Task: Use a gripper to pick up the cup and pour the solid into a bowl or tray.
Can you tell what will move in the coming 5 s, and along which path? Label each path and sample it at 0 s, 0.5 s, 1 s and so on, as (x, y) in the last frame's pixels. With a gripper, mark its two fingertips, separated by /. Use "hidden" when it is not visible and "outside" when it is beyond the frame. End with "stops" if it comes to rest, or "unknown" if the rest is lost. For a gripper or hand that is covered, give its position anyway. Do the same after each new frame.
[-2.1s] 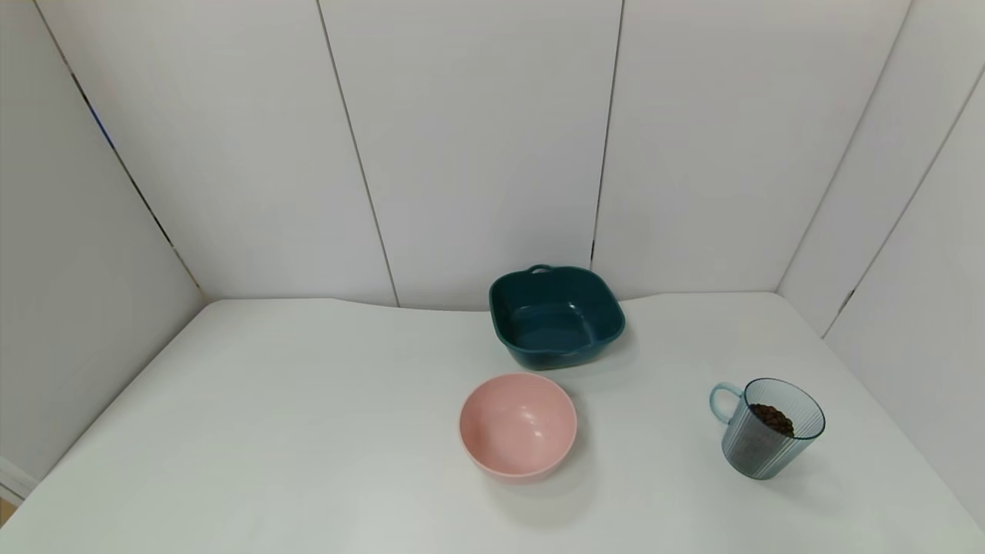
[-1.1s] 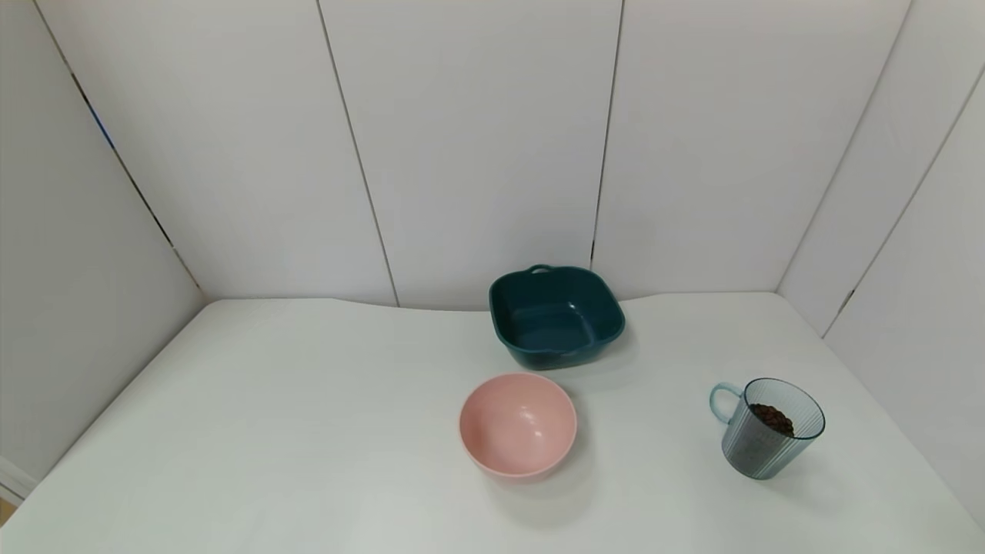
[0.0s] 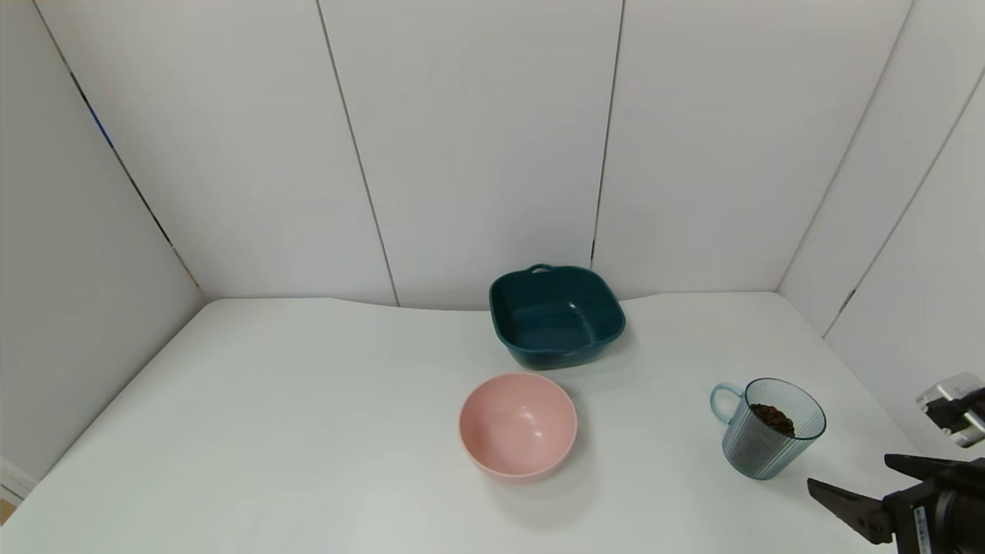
clear blue ribbed cup: (768, 428) (768, 428) (768, 428) (768, 428) (768, 428) (768, 428) (768, 427) (767, 424) (768, 421) (770, 407) (772, 393)
brown coffee beans: (763, 437) (763, 437) (763, 437) (763, 437) (763, 437) (763, 437) (763, 437) (762, 434) (764, 430) (765, 416) (767, 401)
robot's right gripper: (797, 453)/(872, 428) (749, 445)/(817, 426) (729, 436)/(794, 421) (717, 415)/(781, 401) (716, 440)/(778, 428) (711, 429)/(773, 417) (708, 411)/(769, 402) (706, 405)/(767, 397) (712, 405)/(760, 399) (713, 407)/(760, 401) (714, 394)/(761, 386)

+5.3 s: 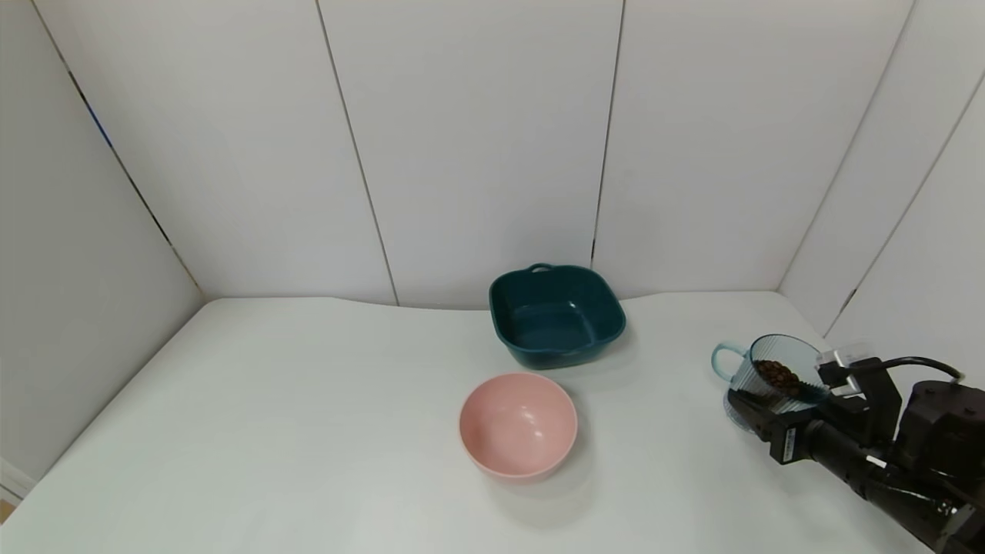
clear blue ribbed cup: (773, 383) (770, 367) (759, 311) (696, 317) (648, 333) (620, 364) (599, 388) (593, 394) (589, 389) (584, 384) (584, 377)
brown coffee beans: (768, 391) (766, 375) (757, 319) (699, 326) (663, 331) hidden hidden hidden hidden hidden (593, 386)
robot's right gripper: (716, 372)/(766, 360) (716, 357)/(765, 344) (706, 308)/(758, 289) (652, 305)/(708, 273) (603, 337)/(655, 293) (581, 367)/(627, 318) (559, 386)/(602, 337) (563, 389)/(603, 339) (569, 373)/(607, 323) (571, 375)/(605, 324) (568, 377)/(598, 327)

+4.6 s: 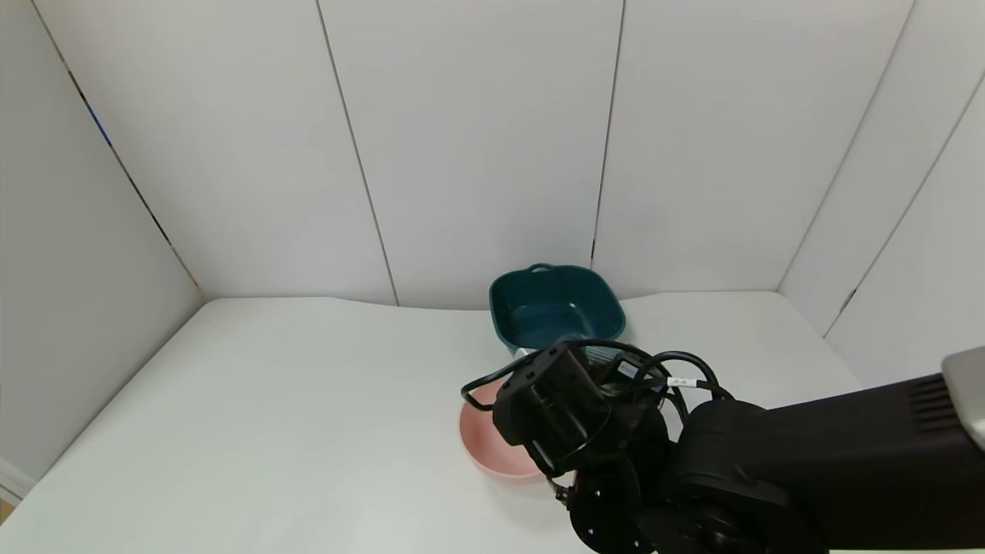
brown coffee beans: hidden (593, 386) (595, 397) (593, 402) (593, 402) (583, 402) (582, 404) (578, 407) (574, 408) stops
robot's right gripper: (571, 376)/(604, 326) (570, 375)/(599, 325) (566, 383)/(591, 334) (564, 386)/(585, 338) (567, 387)/(583, 337) (566, 381)/(578, 332) stops

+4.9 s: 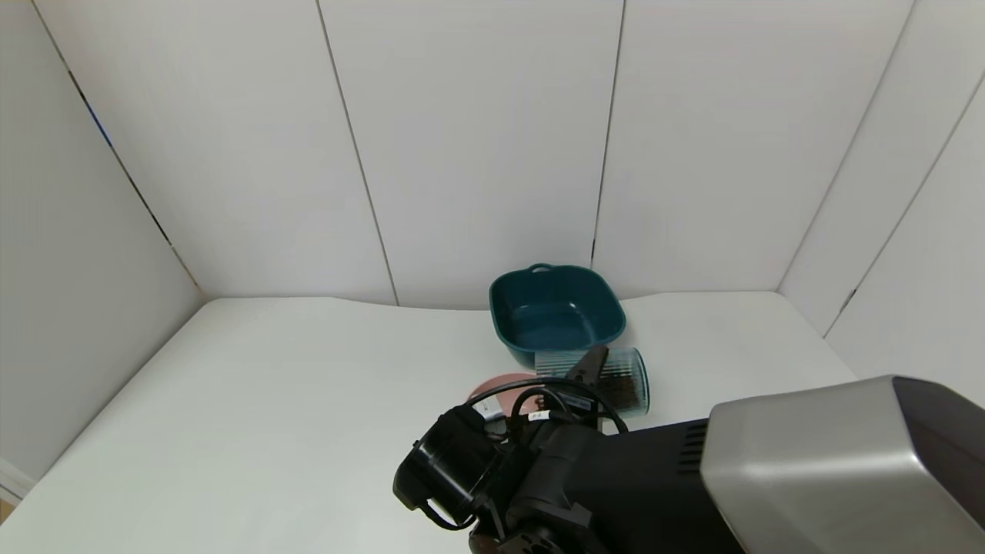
clear blue ribbed cup: (591, 385) (593, 383) (602, 376) (600, 378) (584, 385) (577, 389) (581, 383) (599, 372) (604, 359) (611, 355) (632, 338)
brown coffee beans: (569, 409) (568, 409) (573, 405) (573, 405) (551, 418) (535, 430) (523, 437) hidden (514, 443) stops
robot's right gripper: (575, 379)/(577, 329) (574, 378)/(578, 328) (580, 370)/(589, 319) (584, 370)/(590, 319) (574, 378)/(572, 327) (564, 383)/(559, 332) (567, 376)/(565, 325) (575, 370)/(587, 316) (566, 379)/(600, 329) (555, 366)/(610, 330) (564, 330)/(629, 311)

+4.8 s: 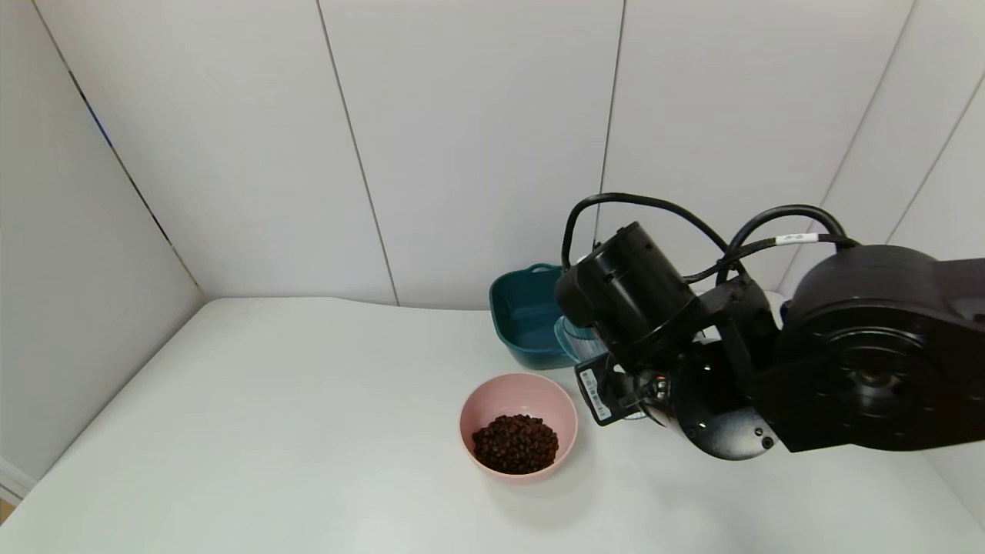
clear blue ribbed cup: (619, 349) (651, 324) (674, 331) (662, 351) (650, 371) (648, 382) (648, 391) stops
robot's right gripper: (561, 345)/(625, 320) (591, 313)/(657, 302) (615, 317)/(677, 315) (605, 335)/(662, 335) (603, 350)/(656, 350) (598, 362)/(649, 362) (596, 363)/(654, 364) (593, 362)/(656, 361) (609, 362)/(678, 351) (663, 381)/(739, 355) (761, 418)/(838, 368)

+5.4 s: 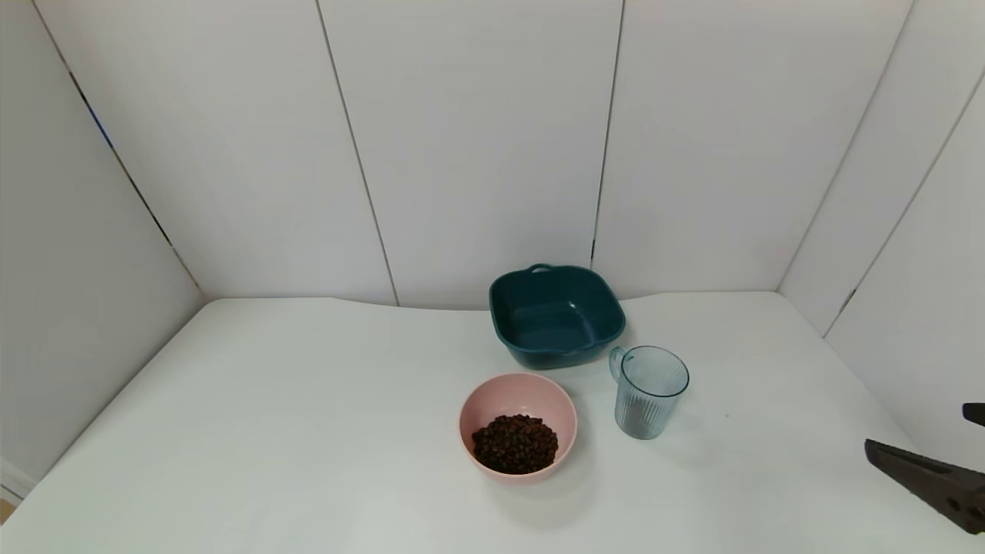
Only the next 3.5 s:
robot's right gripper: (842, 409)/(936, 375) outside outside outside outside outside outside outside

